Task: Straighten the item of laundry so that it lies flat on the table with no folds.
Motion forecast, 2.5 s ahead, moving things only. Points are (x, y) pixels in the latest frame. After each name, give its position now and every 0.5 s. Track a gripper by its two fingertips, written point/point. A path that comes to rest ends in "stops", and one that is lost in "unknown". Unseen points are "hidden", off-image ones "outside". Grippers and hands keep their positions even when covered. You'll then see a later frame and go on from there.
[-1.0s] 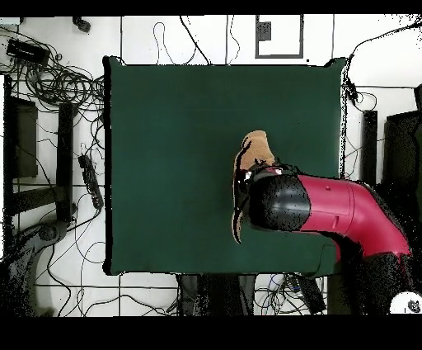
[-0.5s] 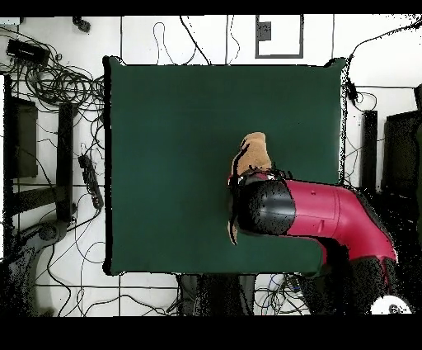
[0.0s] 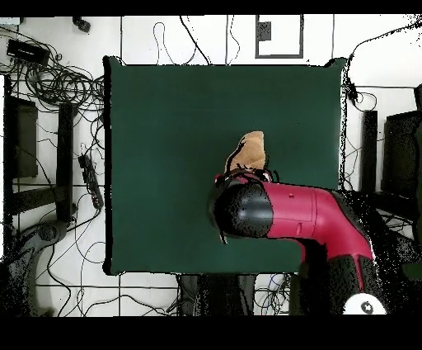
tan cloth: (250, 188) (247, 186) (243, 185) (240, 184) (236, 182) (234, 182)
gripper: (244, 173)/(244, 173) (235, 173)/(235, 173) (228, 174)/(228, 174) (222, 173)/(222, 173) (215, 174)/(215, 174) (202, 176)/(202, 176)

